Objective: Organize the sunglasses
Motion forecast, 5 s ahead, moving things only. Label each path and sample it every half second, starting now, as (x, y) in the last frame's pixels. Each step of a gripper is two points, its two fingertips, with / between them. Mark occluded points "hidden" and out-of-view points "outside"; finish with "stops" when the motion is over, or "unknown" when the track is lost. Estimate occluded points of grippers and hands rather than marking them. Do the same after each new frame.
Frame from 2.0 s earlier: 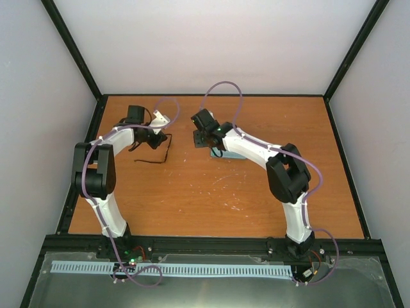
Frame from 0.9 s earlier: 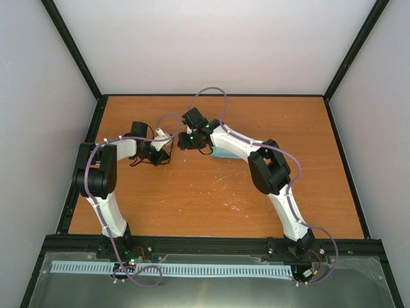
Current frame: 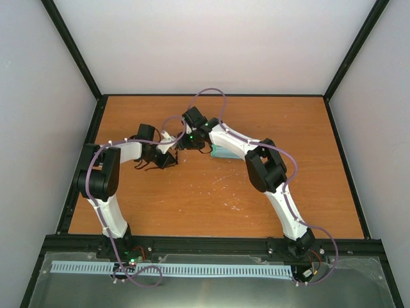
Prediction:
black sunglasses: (167, 155) (168, 157) (169, 158) (169, 157) (169, 157) (170, 158) (173, 158) (189, 146) (207, 139) (241, 145) (254, 158)
robot's left gripper: (174, 161)/(175, 161) (171, 162)/(175, 166) (165, 151)/(172, 157) (152, 145)/(159, 150) (151, 145)/(157, 149) (150, 144)/(157, 148) (149, 139)/(155, 143) (148, 117)/(154, 119) (156, 114)/(161, 116) (196, 114)/(199, 116) (209, 130)/(211, 132)
robot's right gripper: (176, 147)/(187, 147) (175, 153)/(185, 153) (173, 155)/(183, 154) (171, 150)/(178, 149) (173, 155)/(180, 154) (174, 153)/(176, 153) (177, 153)/(178, 153) (194, 143)/(194, 143) (205, 137)/(205, 137) (244, 143)/(244, 144) (257, 155)/(257, 156)

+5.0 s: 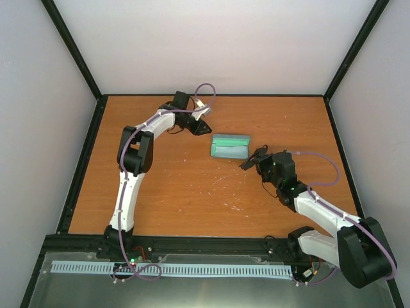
black sunglasses: (254, 158) (249, 156) (241, 149) (238, 148) (236, 147) (235, 148) stops
robot's left gripper: (209, 130)/(211, 132) (215, 137)/(217, 139) (218, 145)/(220, 147) (219, 147)/(221, 149) (219, 146)/(221, 148) (219, 146)/(221, 148) (219, 146)/(221, 148) (219, 146)/(221, 148) (219, 146)/(221, 148) (218, 143)/(220, 145) (220, 137)/(222, 139)
robot's right gripper: (256, 155)/(256, 155) (250, 153)/(250, 154) (242, 148)/(242, 149) (239, 145)/(239, 145) (237, 145)/(237, 145) (236, 147)/(238, 149) (238, 141)/(242, 146) (241, 141)/(244, 144) (239, 145)/(241, 147) (245, 140)/(247, 142) (250, 156)/(250, 157)

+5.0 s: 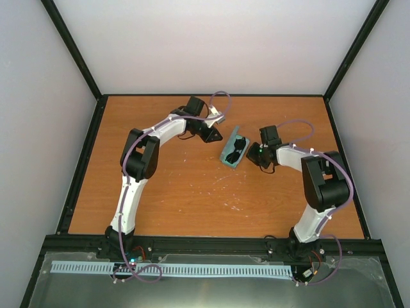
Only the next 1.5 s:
robot's left gripper: (220, 137)/(222, 139) (227, 141)/(228, 143) (230, 143)/(231, 145) (232, 145)/(233, 147)

